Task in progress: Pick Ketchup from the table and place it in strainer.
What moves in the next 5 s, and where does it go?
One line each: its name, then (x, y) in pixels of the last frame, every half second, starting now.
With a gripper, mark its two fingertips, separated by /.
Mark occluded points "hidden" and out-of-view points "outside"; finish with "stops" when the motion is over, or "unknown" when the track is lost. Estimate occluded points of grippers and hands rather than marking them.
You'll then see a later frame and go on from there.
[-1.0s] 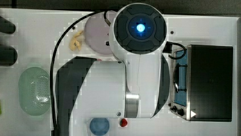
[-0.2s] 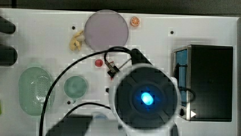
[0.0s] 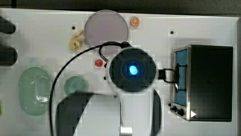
red ketchup bottle: hidden hidden hidden hidden hidden hidden (112, 55) (84, 60) (48, 77) (39, 82) (40, 85)
gripper: (133, 87)/(114, 71) (127, 82)/(109, 76) (127, 78)/(110, 78) (125, 78)/(110, 80) (124, 83)/(110, 85) (122, 83)/(111, 84) (122, 76)/(108, 78) (76, 72)/(60, 74) (40, 91)/(26, 93) (38, 92)/(24, 94) (47, 94)/(30, 95)

